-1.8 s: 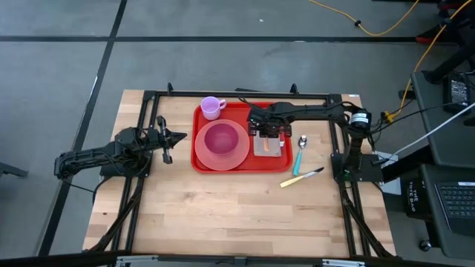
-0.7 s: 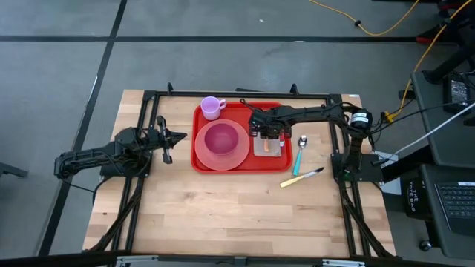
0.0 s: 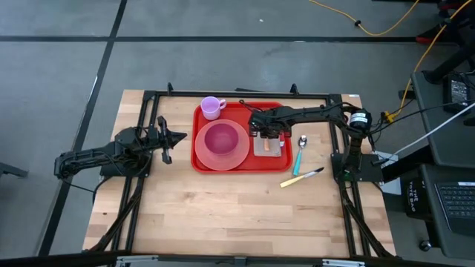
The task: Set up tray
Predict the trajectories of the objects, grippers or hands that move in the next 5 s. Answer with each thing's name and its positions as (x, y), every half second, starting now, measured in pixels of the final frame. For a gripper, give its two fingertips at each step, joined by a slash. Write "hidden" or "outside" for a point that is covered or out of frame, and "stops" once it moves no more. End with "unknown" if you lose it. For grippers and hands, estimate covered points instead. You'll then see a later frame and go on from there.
robot's right gripper: (265, 135)/(267, 135) (265, 137)/(268, 137) (264, 138)/(268, 138) (264, 138)/(268, 138) (262, 138)/(270, 138) (260, 132)/(269, 132) (267, 136)/(276, 134) (283, 150)/(293, 149) (291, 157)/(300, 157) (294, 159)/(303, 160) (295, 160)/(304, 162)

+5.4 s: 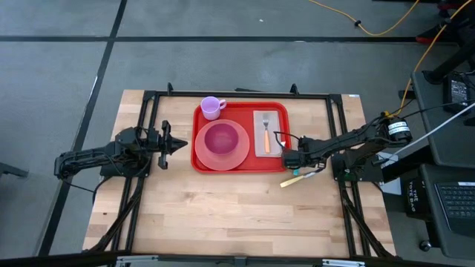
teal-handled spoon: (300, 155) (300, 155) (302, 155) (302, 155) (302, 153) (299, 146) (291, 136) (282, 136) (278, 136) (274, 136) (267, 133)
robot's right gripper: (295, 158)/(304, 160) (297, 159)/(305, 161) (299, 159)/(303, 160) (300, 160)/(304, 161) (300, 158)/(303, 159) (297, 153)/(300, 153) (288, 144)/(291, 144) (282, 143)/(284, 142) (279, 145)/(281, 144) (272, 144)/(275, 143) (265, 142)/(268, 141)

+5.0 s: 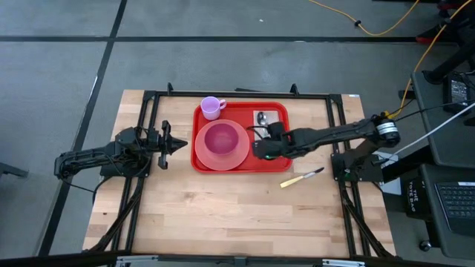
robot's right gripper: (265, 142)/(268, 141) (259, 143)/(262, 143) (256, 139)/(259, 139) (258, 136)/(260, 136) (259, 139)/(262, 139) (258, 138)/(264, 139) (257, 138)/(263, 138) (263, 134)/(269, 133) (261, 135)/(268, 134) (274, 161)/(281, 161) (283, 184)/(290, 186)

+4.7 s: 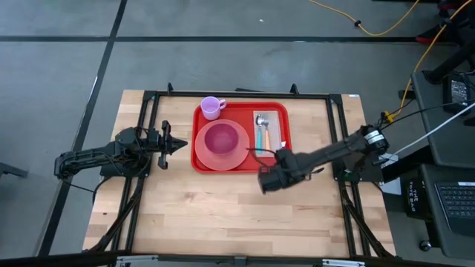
robot's right gripper: (277, 173)/(284, 172) (289, 188)/(296, 190) (286, 179)/(292, 182) (287, 183)/(293, 186) (294, 186)/(300, 189) (297, 185)/(304, 187) stops

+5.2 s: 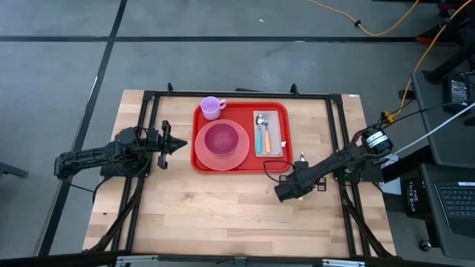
yellow-handled knife: (301, 176) (303, 171) (298, 160) (291, 147) (284, 134) (279, 131) (274, 130) (273, 132) stops
robot's right gripper: (301, 183)/(304, 184) (301, 183)/(304, 183) (302, 170)/(304, 169) (292, 158)/(295, 158) (278, 141)/(281, 141) (277, 133)/(280, 133) (274, 137)/(277, 137) (273, 141)/(276, 140) stops

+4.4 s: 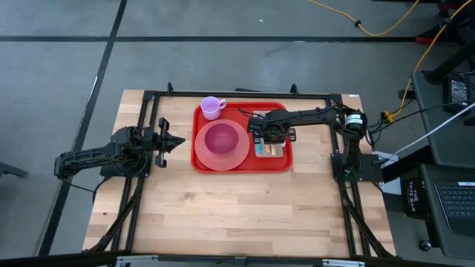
robot's right gripper: (271, 141)/(275, 141) (271, 141)/(274, 141) (271, 141)/(275, 141) (273, 141)/(276, 141) (273, 141)/(276, 140) (272, 140)/(277, 139) (272, 141)/(277, 140) (281, 128)/(282, 127) (268, 138)/(268, 138) (259, 138)/(259, 138) (255, 132)/(255, 132)

